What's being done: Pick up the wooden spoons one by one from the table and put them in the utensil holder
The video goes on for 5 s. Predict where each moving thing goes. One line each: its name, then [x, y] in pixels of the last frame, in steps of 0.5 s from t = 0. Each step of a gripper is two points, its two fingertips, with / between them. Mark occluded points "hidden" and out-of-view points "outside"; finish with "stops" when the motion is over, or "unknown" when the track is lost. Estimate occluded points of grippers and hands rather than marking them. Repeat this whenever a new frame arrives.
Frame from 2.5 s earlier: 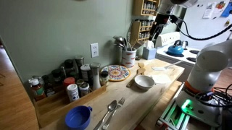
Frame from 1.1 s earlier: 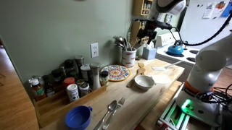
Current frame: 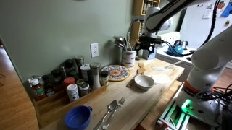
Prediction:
wooden spoon: [136, 77] [136, 77] [136, 77] [136, 77] [136, 77] [136, 77] [137, 77] [137, 73] [138, 63] [138, 50] [137, 37]
gripper: [148, 57]/[137, 56] [148, 62]/[137, 62] [145, 67]/[135, 67] [144, 72]/[134, 70] [142, 75]/[136, 74] [139, 75]/[137, 74] [140, 76]/[136, 75] [139, 73]/[136, 73] [139, 63]/[137, 62] [139, 51]/[137, 50] [138, 35]/[136, 34]

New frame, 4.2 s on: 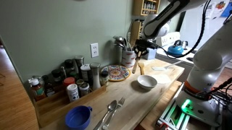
wooden spoon: [138, 58] [138, 45] [137, 33] [137, 31] [136, 30] [136, 30] [135, 33] [134, 36] [133, 38] [134, 40] [135, 44]
gripper: [139, 59]/[137, 58] [138, 44]/[136, 43] [140, 31]/[138, 31] [140, 30]/[138, 30] [138, 29]/[135, 28] [137, 28]/[135, 28] [135, 35]/[133, 34] [134, 39]/[132, 39] [134, 43]/[132, 43] [133, 46]/[132, 46] [136, 43]/[130, 41]

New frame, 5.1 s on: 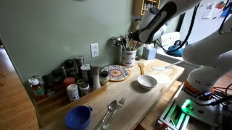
flat wooden spatula: [142, 69] [142, 69] [142, 69] [142, 69] [142, 69] [142, 69] [142, 69] [142, 69] [143, 67] [144, 64] [144, 59]
gripper: [137, 42]/[129, 40] [139, 45]/[129, 44] [145, 50]/[135, 48] [149, 58]/[139, 57] [148, 63]/[138, 62] [147, 67]/[138, 66] [146, 69]/[139, 69] [144, 70]/[141, 70] [143, 69]/[140, 68] [144, 66]/[141, 65] [145, 61]/[143, 60]

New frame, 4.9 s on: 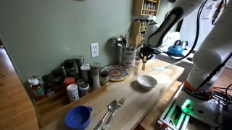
flat wooden spatula: [144, 61] [145, 54] [145, 47] [145, 39] [139, 32] [134, 28] [132, 27] [132, 28] [132, 30] [132, 34] [131, 40]
gripper: [145, 62]/[143, 62] [146, 55]/[144, 54] [148, 44]/[145, 44] [147, 36]/[144, 36] [140, 31]/[137, 30] [135, 31]/[132, 30] [133, 30]/[131, 30] [133, 31]/[131, 31] [133, 32]/[130, 32] [133, 35]/[130, 35] [131, 42]/[129, 41]

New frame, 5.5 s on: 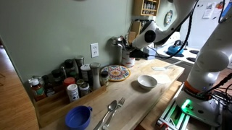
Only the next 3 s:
gripper: [130, 49]/[127, 49] [130, 50]/[127, 50] [132, 49]/[125, 49] [133, 48]/[125, 47] [136, 54]/[128, 54] [132, 56]/[124, 56] [140, 48]/[131, 49]

